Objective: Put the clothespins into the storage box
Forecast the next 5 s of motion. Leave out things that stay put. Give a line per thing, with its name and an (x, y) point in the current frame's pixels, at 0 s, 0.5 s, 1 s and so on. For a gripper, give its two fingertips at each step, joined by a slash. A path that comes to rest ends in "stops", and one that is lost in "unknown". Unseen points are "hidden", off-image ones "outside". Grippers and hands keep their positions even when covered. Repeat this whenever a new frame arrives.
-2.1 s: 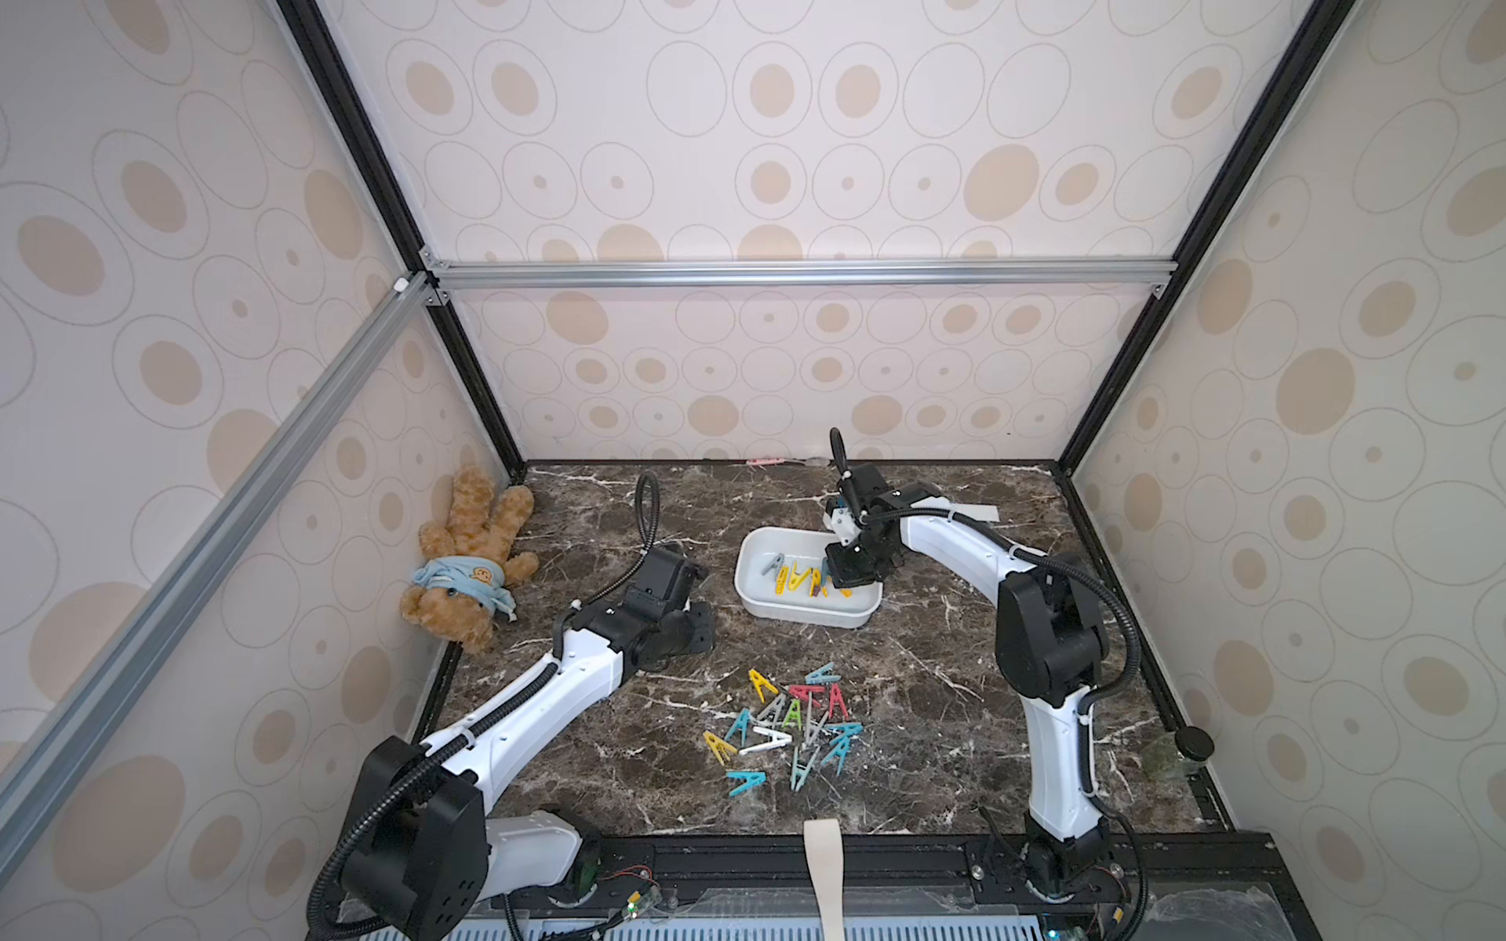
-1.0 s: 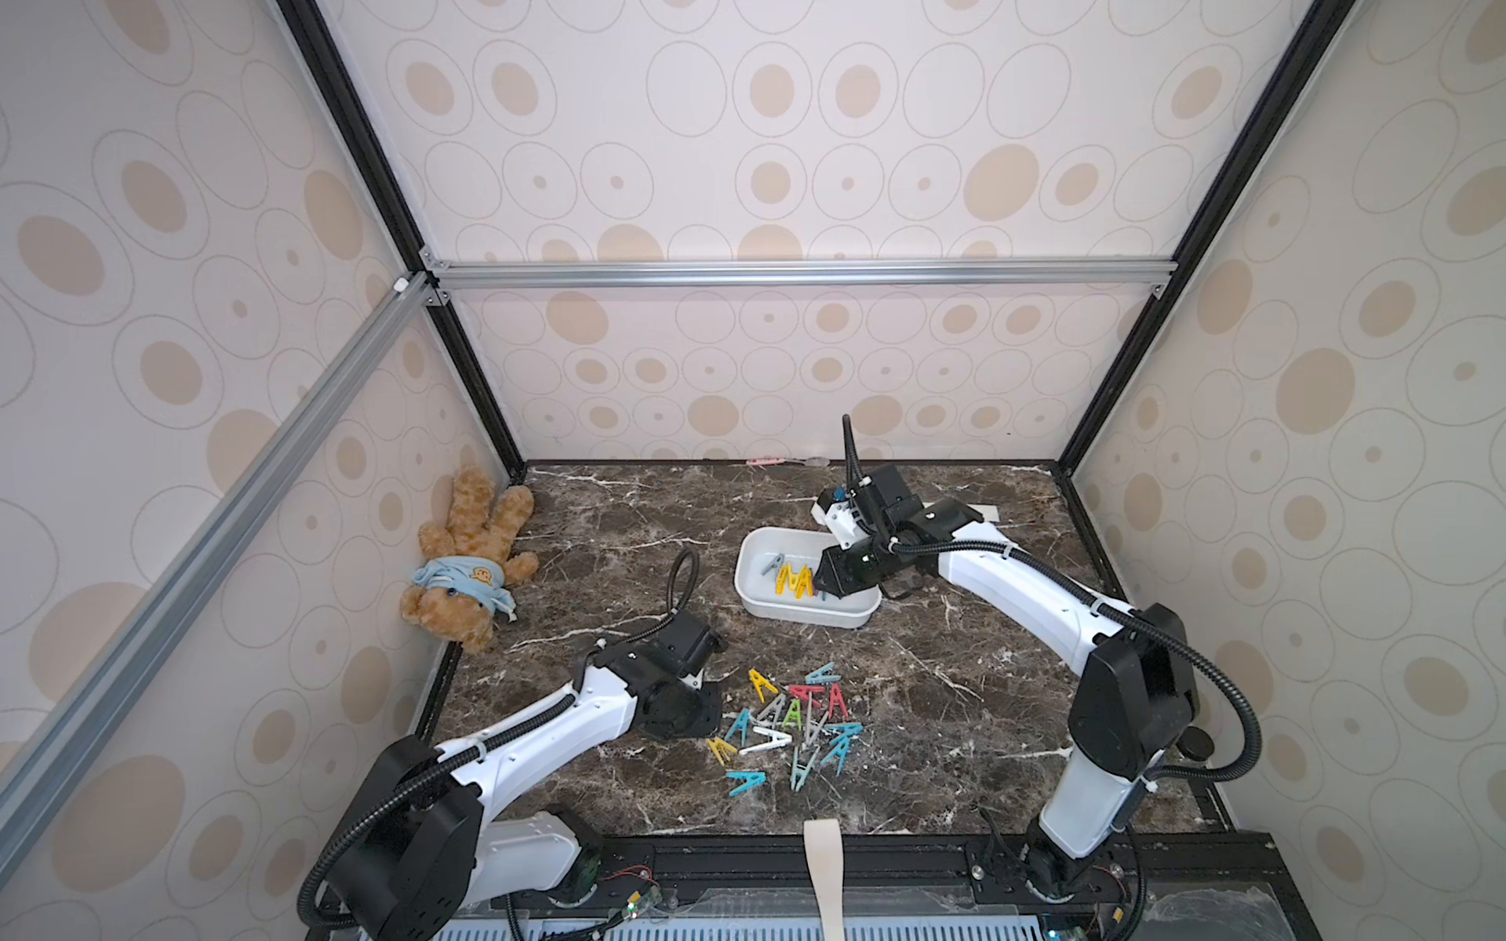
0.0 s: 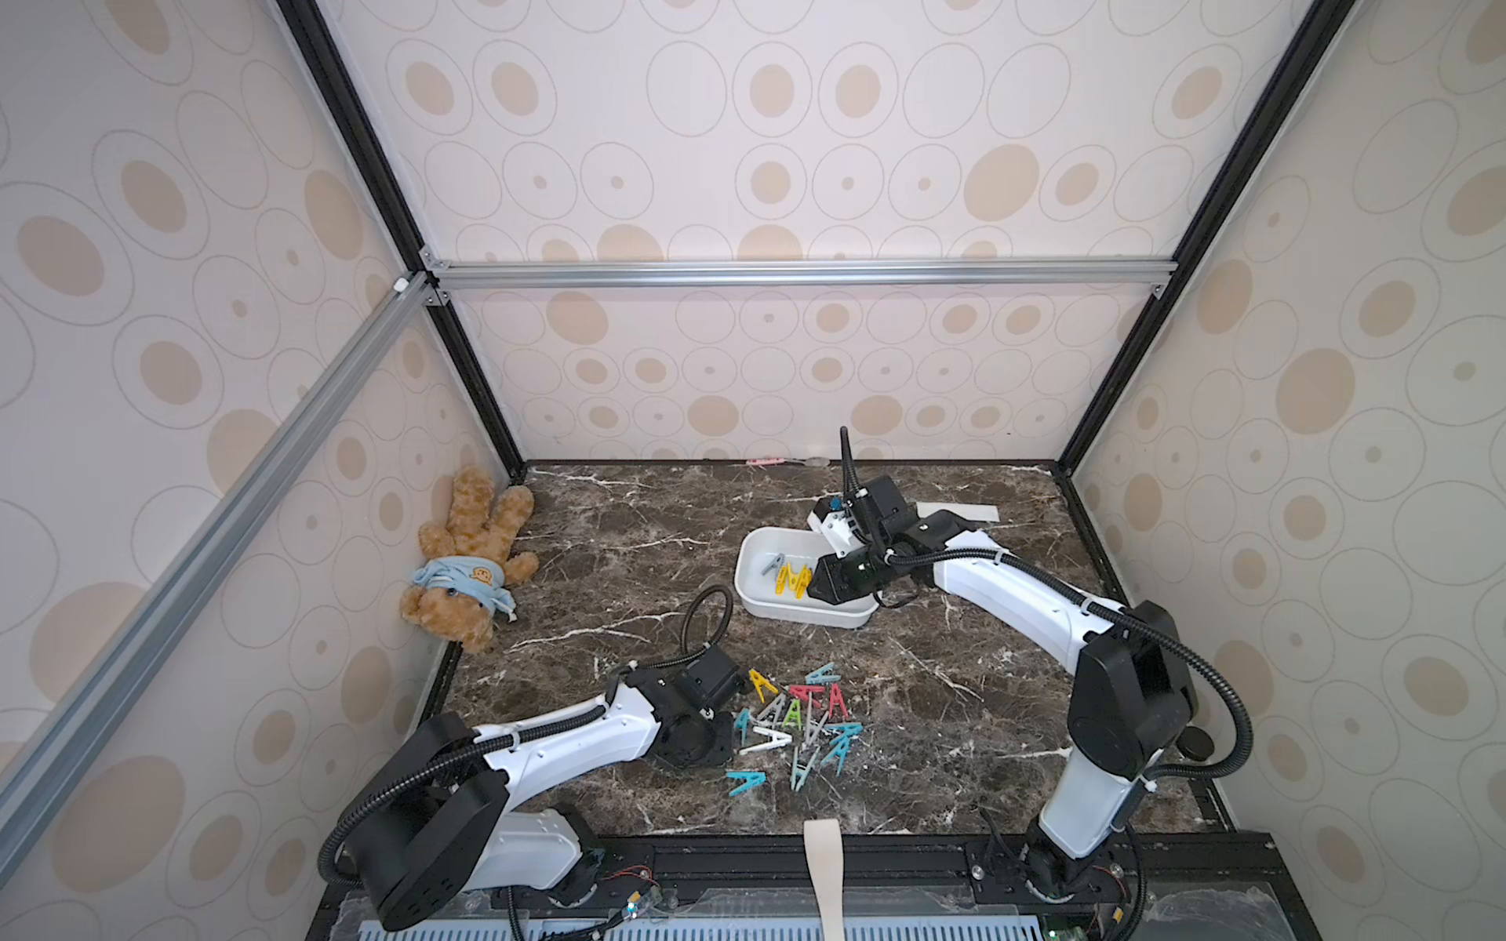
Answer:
robot's left gripper: (707, 758)/(726, 755) (721, 743)/(726, 742) (718, 729)/(719, 729) (762, 599)/(763, 599) (796, 573)/(796, 573) (790, 566)/(802, 567) (769, 562)/(788, 563) (727, 581)/(748, 581) (714, 583)/(736, 582) stops
robot's right gripper: (809, 591)/(816, 590) (813, 591)/(820, 589) (816, 585)/(823, 583) (837, 605)/(845, 603) (863, 630)/(872, 628) (860, 643)/(870, 640) (849, 695)/(863, 691) (832, 758)/(850, 755) (828, 770)/(844, 768) (841, 769)/(845, 768) (844, 736)/(844, 736)

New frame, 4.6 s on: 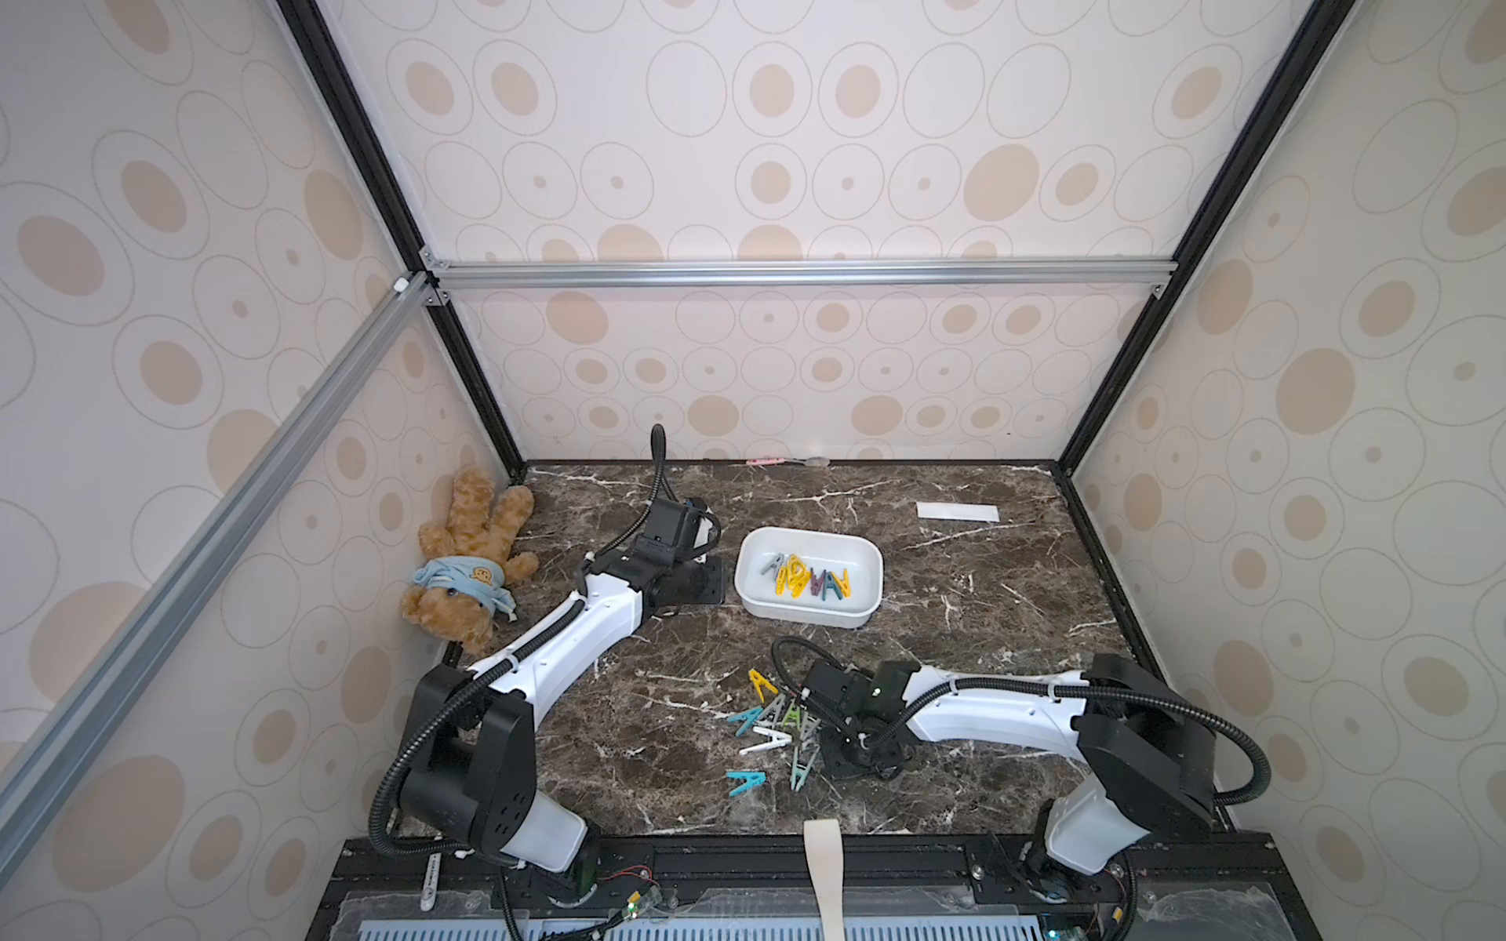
robot's left gripper: (709, 580)/(730, 579) (702, 583)/(723, 581) (690, 599)/(711, 594) (682, 629)/(703, 624) (680, 649)/(706, 643) (713, 710)/(738, 712) (728, 783)/(755, 790) (734, 789)/(757, 795) (752, 787)/(759, 789) (759, 778)/(759, 778) (785, 621)/(785, 621)
robot's right gripper: (846, 769)/(848, 769) (838, 703)/(839, 703) (829, 582)/(829, 582) (818, 582)/(818, 582) (814, 573)/(825, 570) (836, 575)/(848, 573) (825, 583)/(838, 582) (820, 580)/(834, 579) (822, 582)/(835, 581) (826, 581)/(838, 580) (846, 619)/(858, 617)

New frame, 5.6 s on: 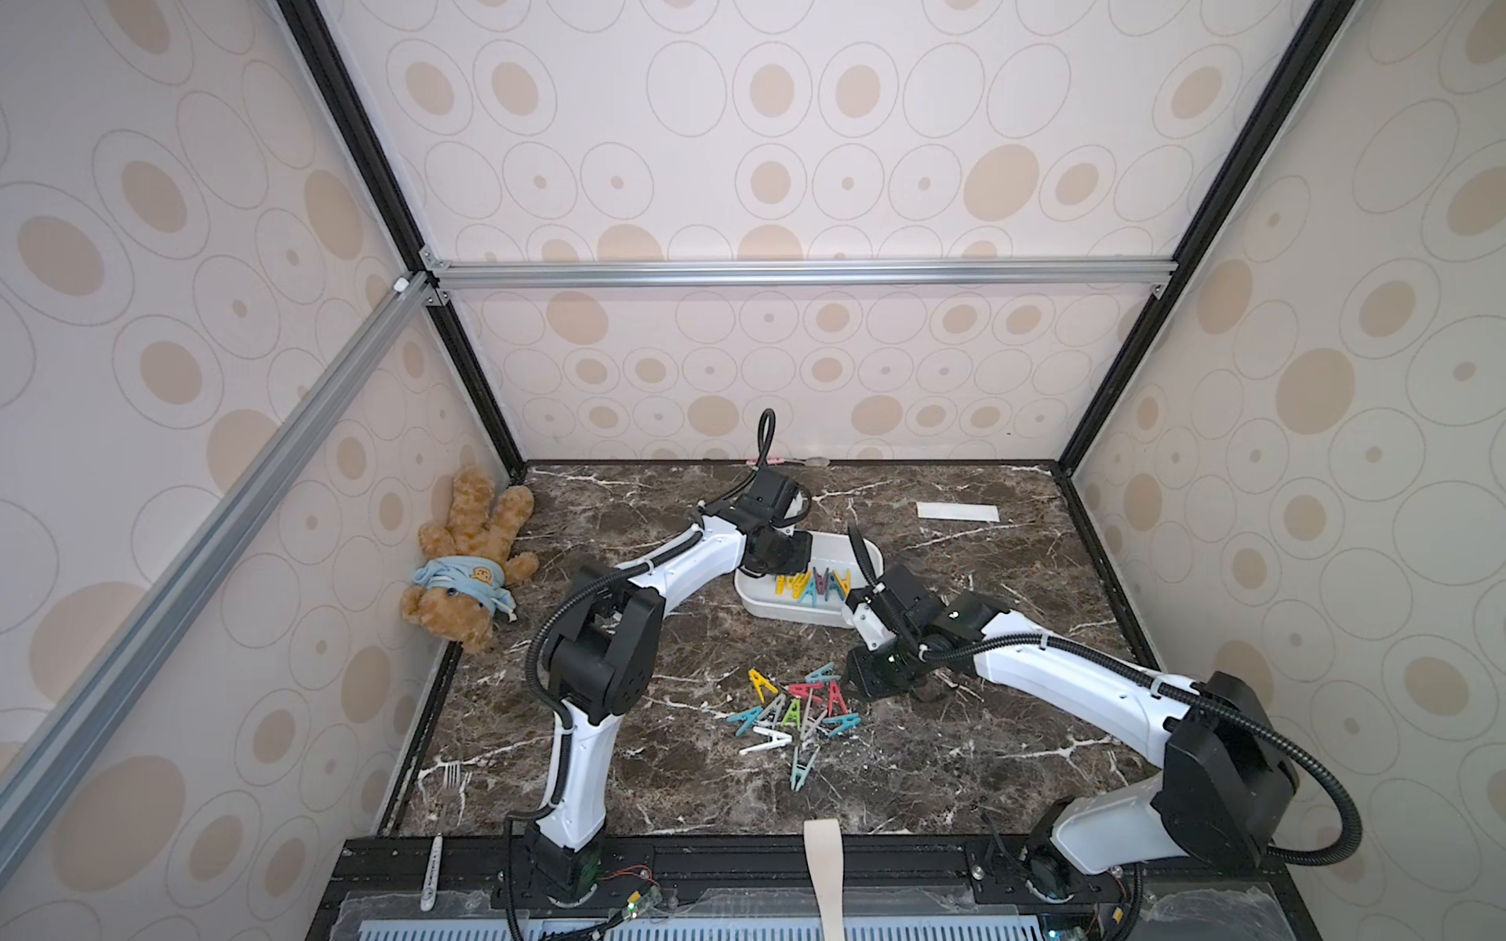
pale teal clothespin: (802, 769) (802, 769) (802, 769) (802, 769) (802, 769) (806, 765) (809, 738) (814, 630) (820, 571) stops
robot's left gripper: (801, 562)/(802, 562) (794, 562)/(808, 562) (774, 546)/(793, 546) (734, 594)/(756, 594) (727, 591)/(749, 591) (720, 591)/(742, 591) (710, 590)/(732, 590) (700, 630)/(722, 628) (701, 643)/(723, 638) (718, 662)/(739, 659) (749, 696)/(768, 696)
robot's right gripper: (845, 689)/(860, 686) (840, 694)/(857, 691) (829, 719)/(846, 717) (808, 764)/(826, 764) (803, 764)/(817, 764) (806, 758)/(811, 758) (805, 728)/(805, 728) (825, 595)/(825, 595) (819, 558)/(819, 558) (819, 560)/(829, 559) (838, 583)/(849, 582)

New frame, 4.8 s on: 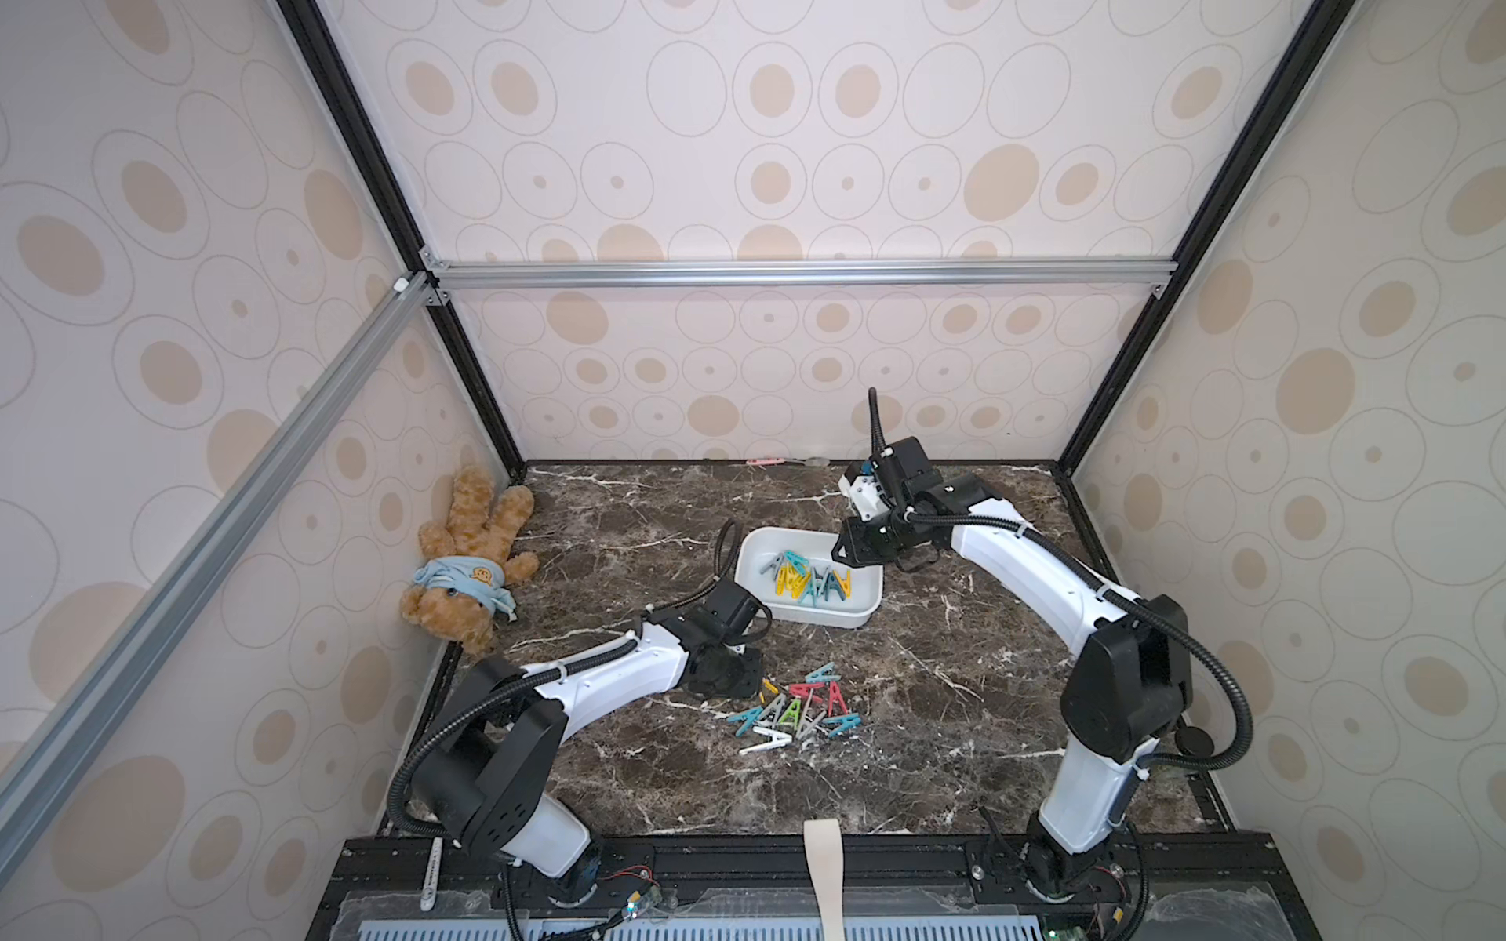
yellow clothespin: (762, 685) hidden hidden hidden hidden hidden (817, 565) stops
robot's left gripper: (744, 688)/(763, 687) (750, 696)/(769, 696) (755, 686)/(765, 686) (751, 686)/(754, 686) (776, 594)/(779, 594) (801, 555)/(803, 555) (800, 551)/(805, 551) (784, 551)/(802, 552) (729, 570)/(754, 571) (699, 576)/(725, 575) (693, 580)/(718, 578)
robot's right gripper: (834, 557)/(845, 555) (834, 589)/(844, 589) (832, 585)/(842, 584) (835, 582)/(845, 581) (844, 594)/(854, 593) (846, 668)/(857, 666) (828, 666)/(844, 666) (824, 659)/(840, 660) (820, 661)/(838, 664) stops

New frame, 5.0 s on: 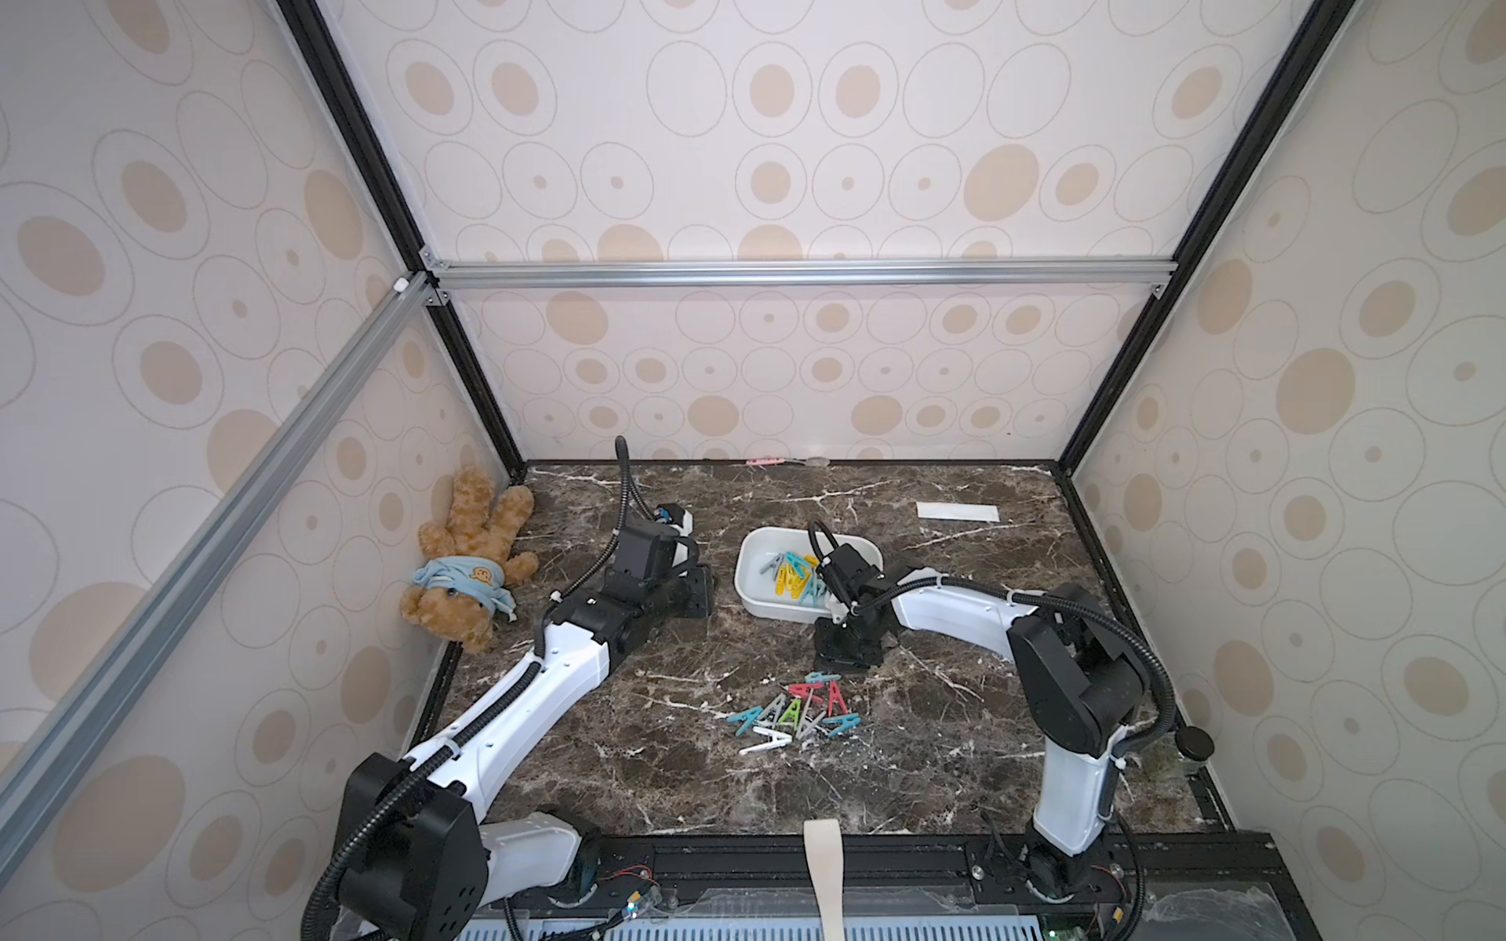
pale teal clothespin: (821, 675) (821, 673) (817, 649) (829, 584) (843, 579) (852, 586) stops
robot's left gripper: (693, 580)/(718, 578) (684, 582)/(709, 580) (677, 585)/(702, 582) (681, 587)/(705, 581) (686, 590)/(711, 582) (685, 596)/(717, 588) (713, 666)/(740, 668) (727, 721)/(748, 726) (735, 721)/(750, 724) (745, 718)/(748, 718) (746, 704)/(747, 705)
robot's right gripper: (815, 667)/(831, 670) (813, 666)/(817, 666) (811, 652)/(811, 652) (821, 544)/(822, 544) (829, 556)/(830, 556) (828, 556)/(847, 554) (840, 574)/(860, 571) (831, 585)/(845, 584) stops

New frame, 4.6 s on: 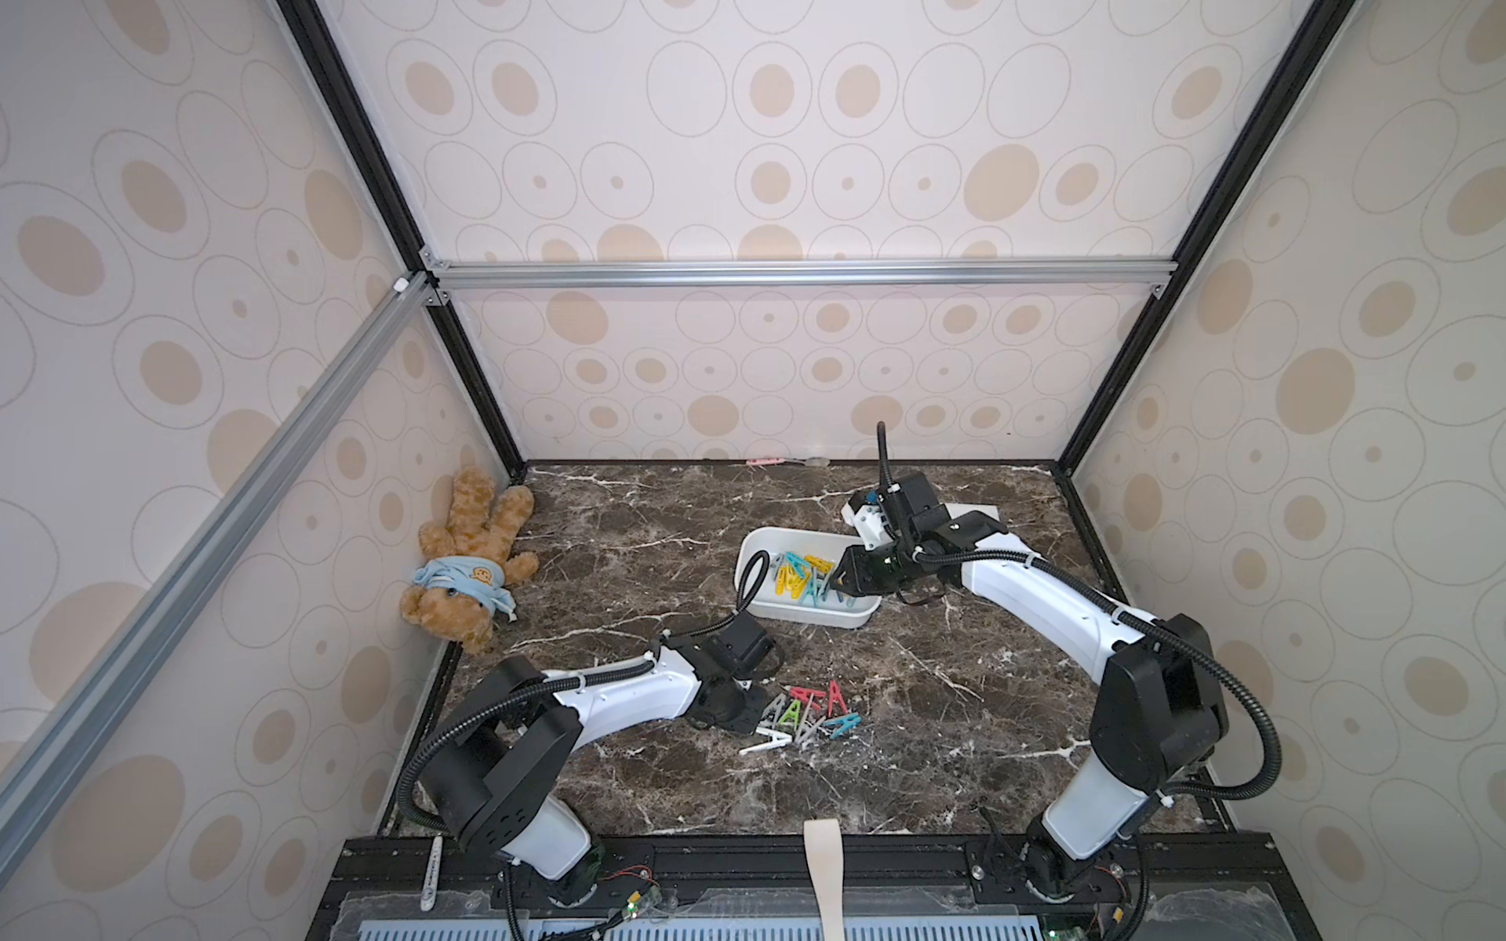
robot's left gripper: (745, 718)/(747, 718) (749, 694)/(749, 694) (780, 591)/(781, 591) (784, 564)/(786, 564) (776, 556)/(790, 555) (753, 554)/(771, 555) (727, 563)/(744, 562) (724, 561)/(742, 560) (723, 559)/(740, 558) (722, 560)/(740, 559) (716, 576)/(732, 572)
robot's right gripper: (831, 583)/(841, 583) (838, 594)/(847, 594) (862, 636)/(873, 636) (854, 694)/(867, 695) (851, 694)/(869, 696) (838, 728)/(863, 733) (834, 734)/(858, 739) (827, 728)/(853, 732) (836, 727)/(857, 729) (856, 733)/(860, 733) (863, 702)/(864, 702)

